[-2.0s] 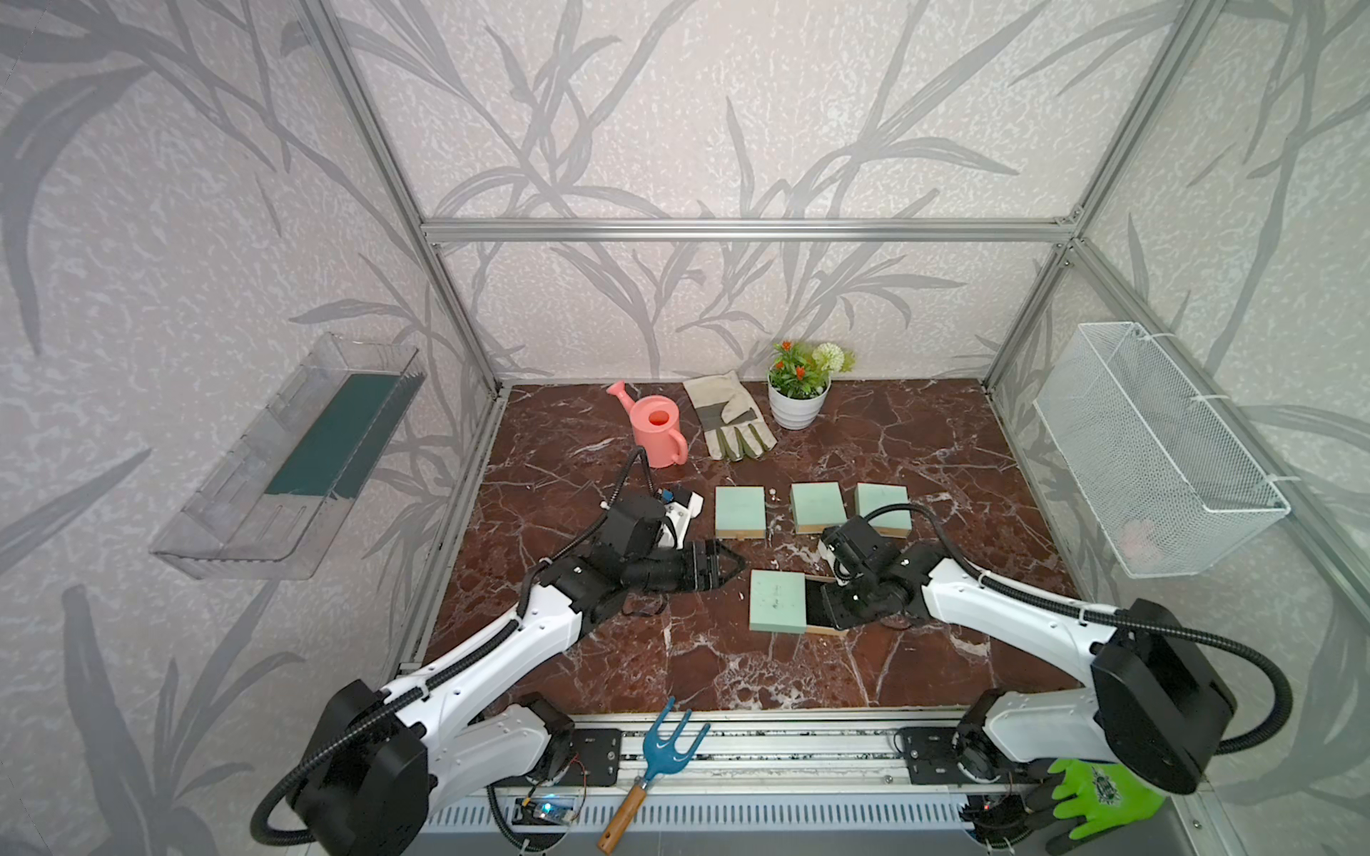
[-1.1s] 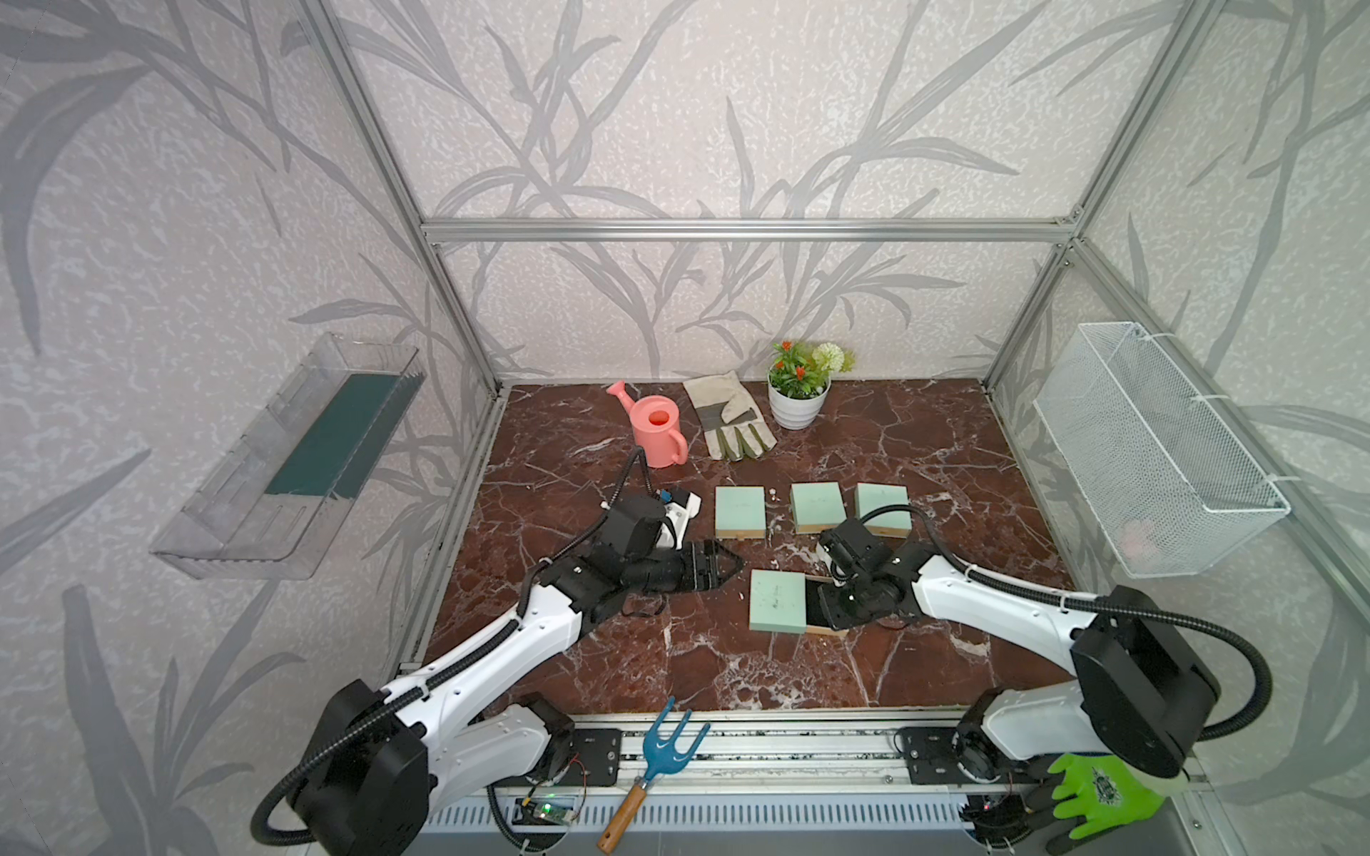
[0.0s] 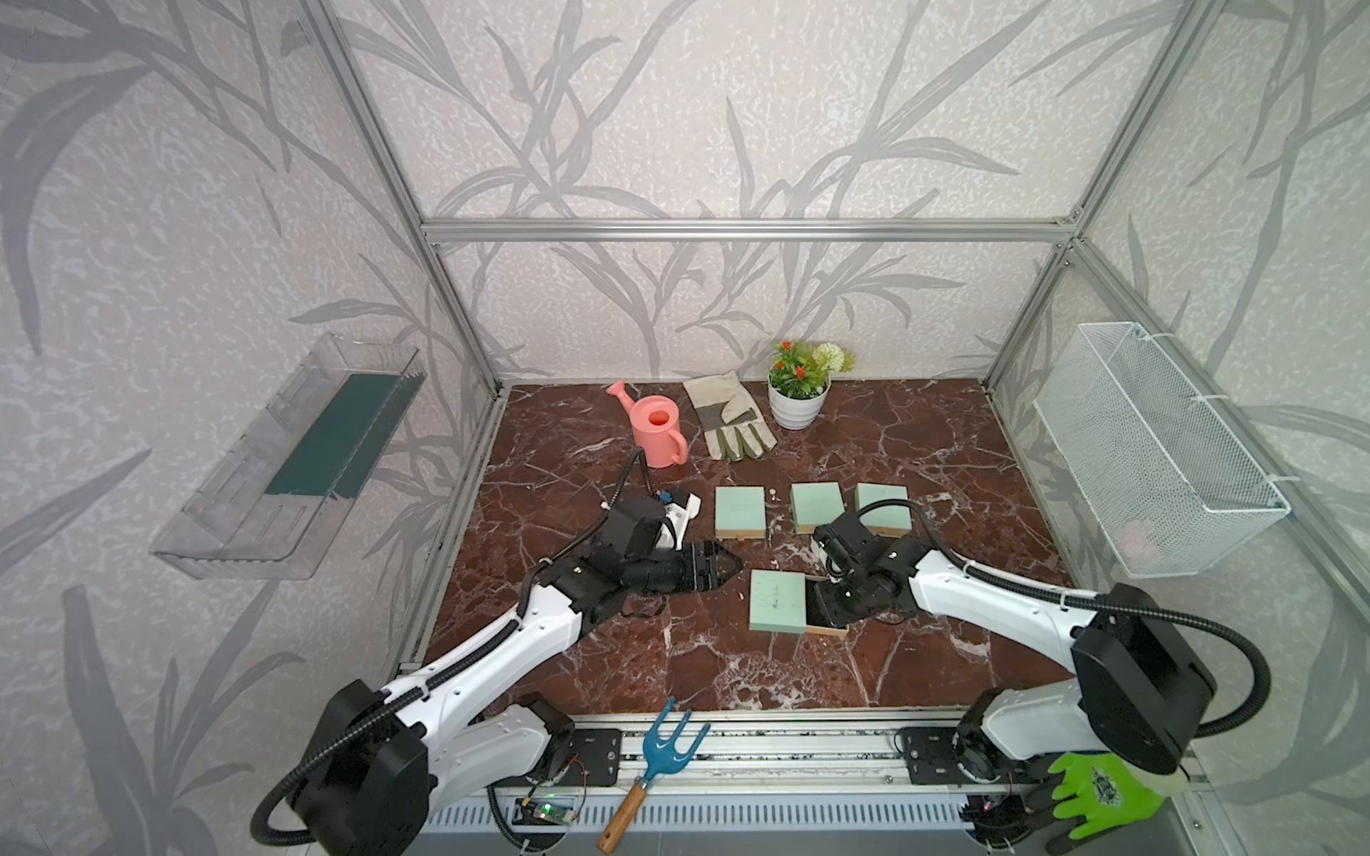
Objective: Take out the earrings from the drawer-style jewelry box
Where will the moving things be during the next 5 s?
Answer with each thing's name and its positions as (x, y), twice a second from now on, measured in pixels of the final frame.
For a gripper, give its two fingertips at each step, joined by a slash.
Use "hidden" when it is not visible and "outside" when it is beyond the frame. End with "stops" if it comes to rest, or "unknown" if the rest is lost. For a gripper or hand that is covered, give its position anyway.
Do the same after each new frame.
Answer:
robot's right gripper: (821, 612)/(835, 608) (825, 614)/(835, 611) (827, 613)/(833, 611) (833, 581)/(836, 581) (870, 570)/(873, 570) (870, 578)/(874, 579) (866, 575)/(880, 576) (835, 571)/(847, 569) (820, 612)/(831, 610) (828, 616)/(839, 613) (832, 621)/(841, 619)

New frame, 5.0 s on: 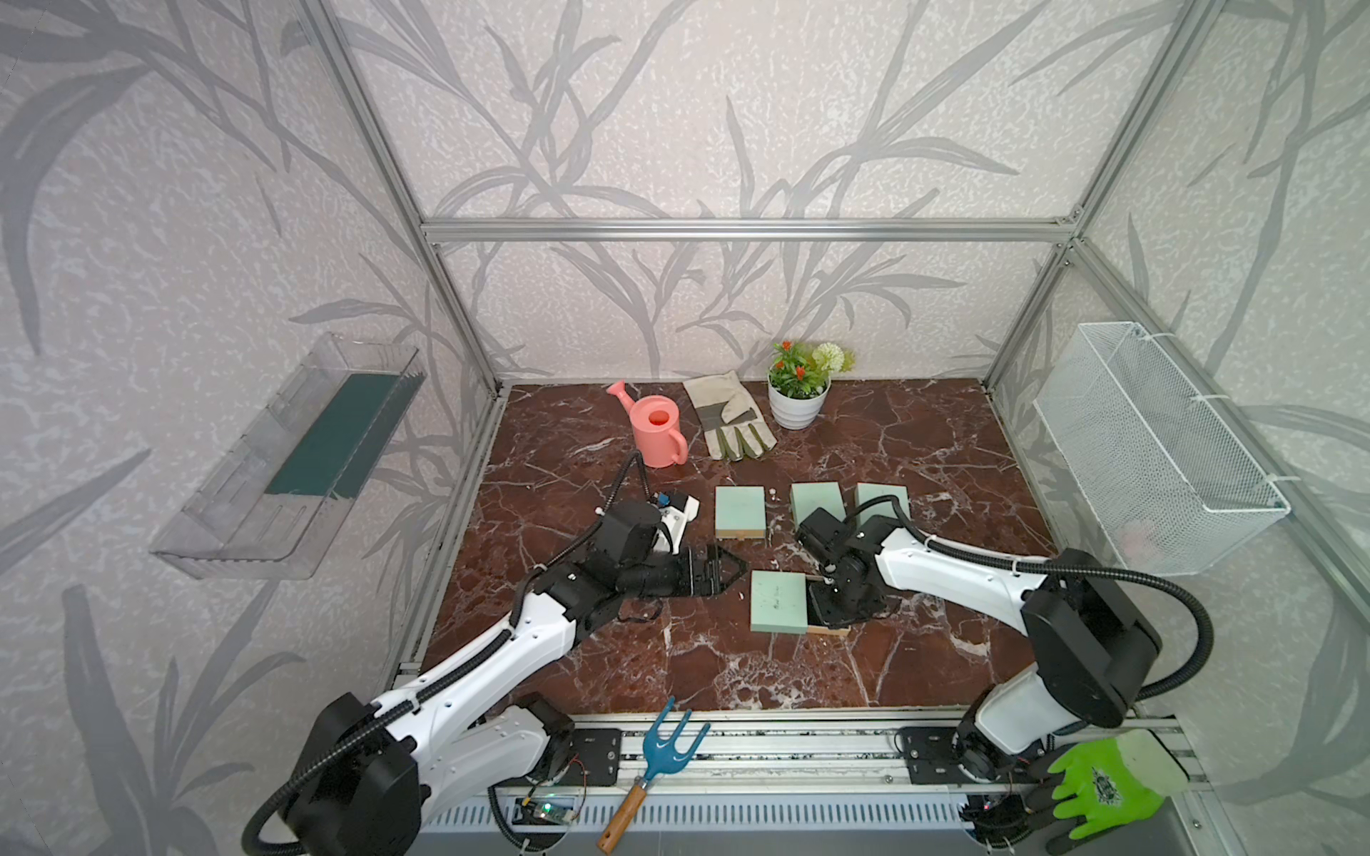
robot's left gripper: (706, 571)/(745, 567) (705, 570)/(744, 567) (703, 570)/(743, 567) (704, 571)/(744, 568) (707, 575)/(747, 573) (706, 575)/(746, 573) (705, 575)/(745, 573) (720, 593)/(759, 585) (748, 593)/(787, 588) (757, 595)/(796, 590) (764, 594)/(802, 587)
robot's right gripper: (832, 621)/(841, 619) (835, 619)/(839, 617) (842, 596)/(847, 595) (890, 616)/(895, 616) (877, 616)/(882, 617) (874, 615)/(883, 617) (873, 606)/(891, 608) (859, 597)/(862, 597) (854, 605)/(856, 605) (840, 603)/(841, 603) (823, 612)/(824, 612)

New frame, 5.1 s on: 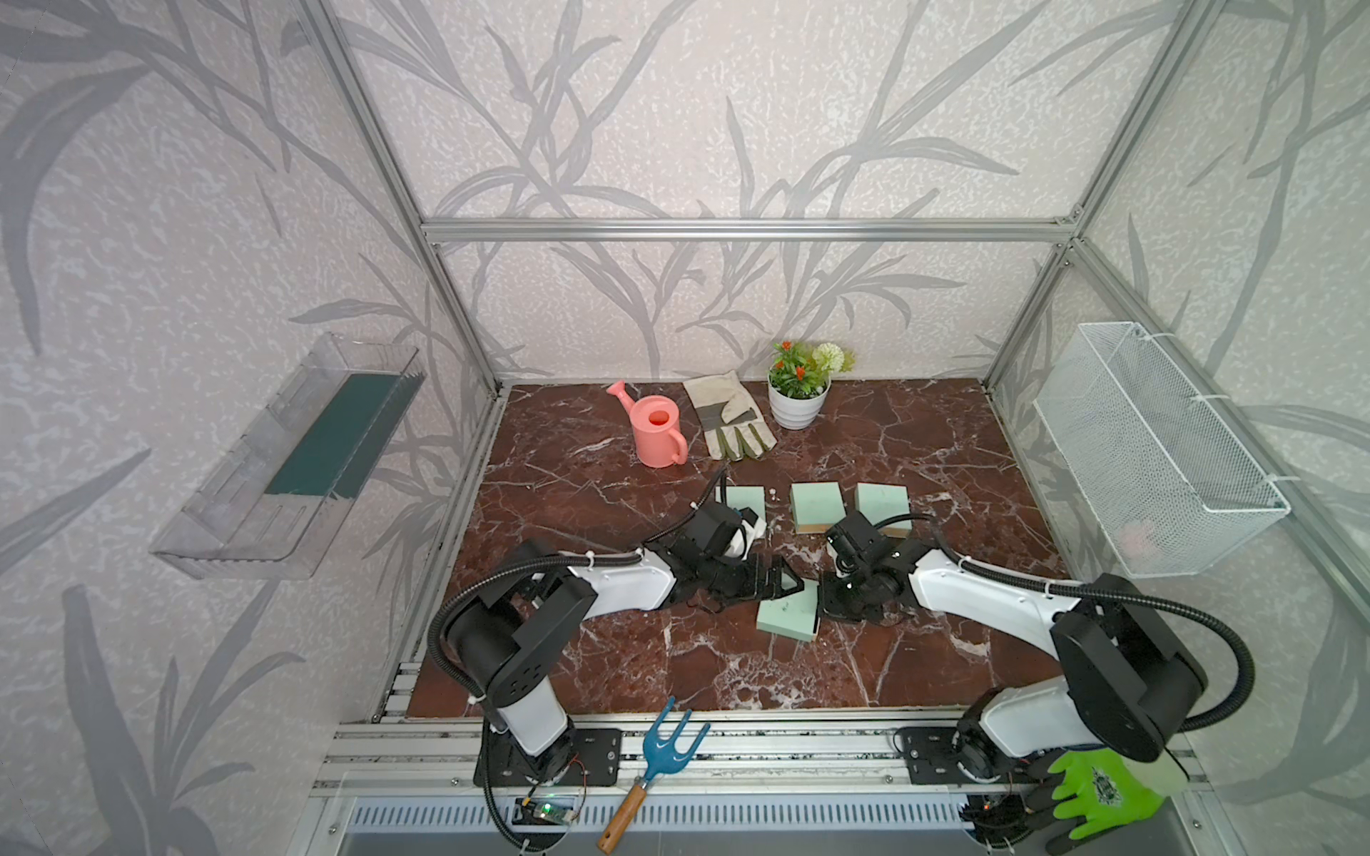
mint green drawer-style jewelry box: (790, 608) (790, 609) (790, 610) (790, 611) (787, 617) (786, 618) (789, 617) (796, 610) (816, 598) (830, 597) (835, 597)
robot's left gripper: (764, 594)/(802, 587) (765, 593)/(804, 586) (734, 581)/(769, 568) (739, 621)/(772, 605) (757, 606)/(789, 586) (741, 603)/(774, 583) (755, 647)/(771, 639) (769, 627)/(783, 621) (789, 607)/(802, 603) (802, 603)/(815, 599) (809, 607)/(821, 603)
robot's right gripper: (821, 612)/(823, 612) (815, 612)/(819, 612) (827, 590)/(848, 593) (782, 574)/(816, 575) (786, 594)/(816, 599) (793, 599)/(824, 606) (789, 599)/(815, 605) (796, 602)/(820, 609) (818, 598)/(842, 606) (831, 601)/(855, 610) (836, 602)/(861, 611)

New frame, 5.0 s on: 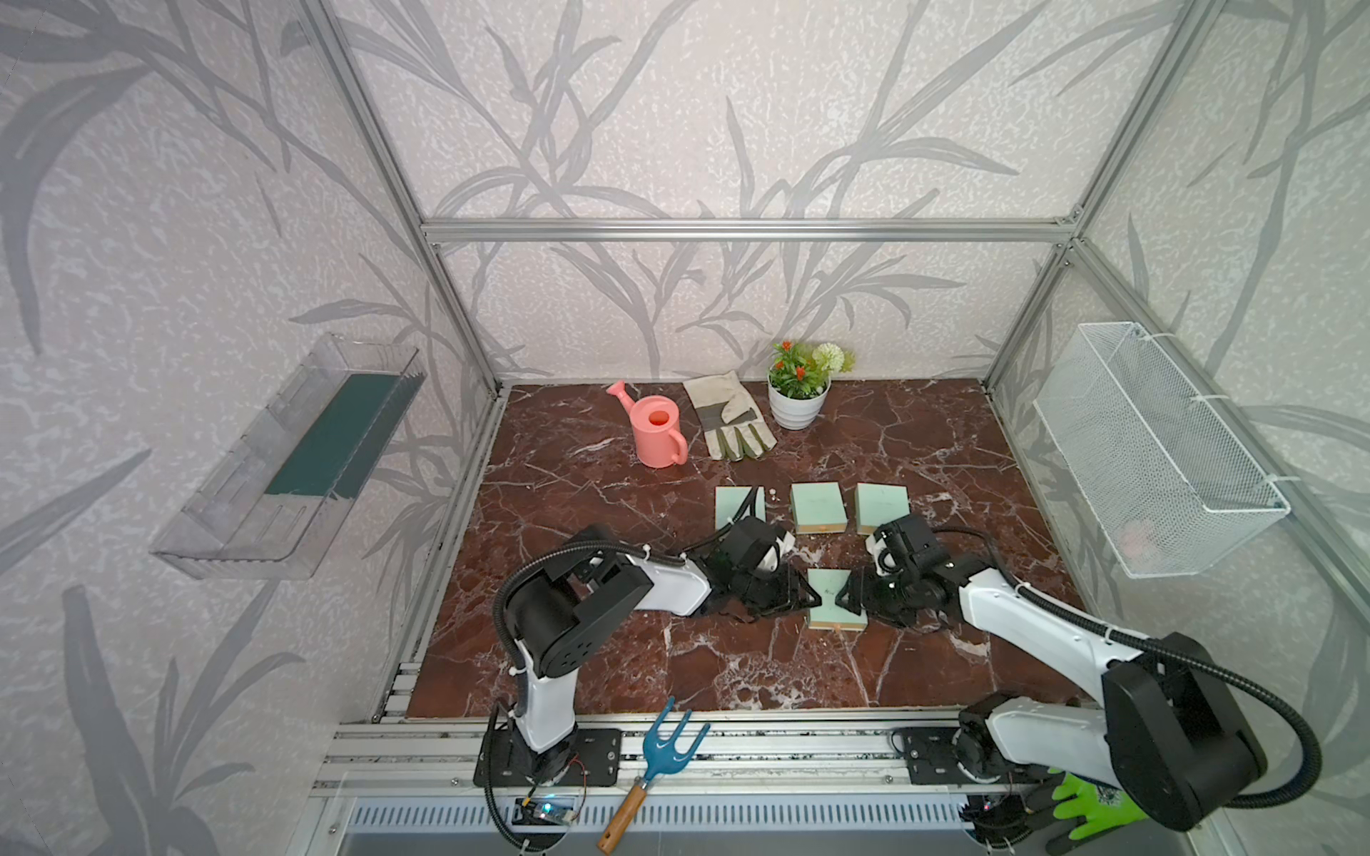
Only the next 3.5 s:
robot's left gripper: (809, 607)/(821, 603) (808, 604)/(824, 600) (738, 546)/(776, 543) (555, 512)/(614, 490) (491, 541)/(547, 514) (513, 523)/(566, 505) (525, 506)/(577, 492) (525, 506)/(577, 492)
robot's right gripper: (836, 602)/(862, 611) (839, 597)/(870, 607) (845, 551)/(889, 564) (872, 501)/(925, 507) (909, 512)/(967, 521) (914, 510)/(969, 519) (898, 504)/(951, 508) (885, 496)/(936, 495)

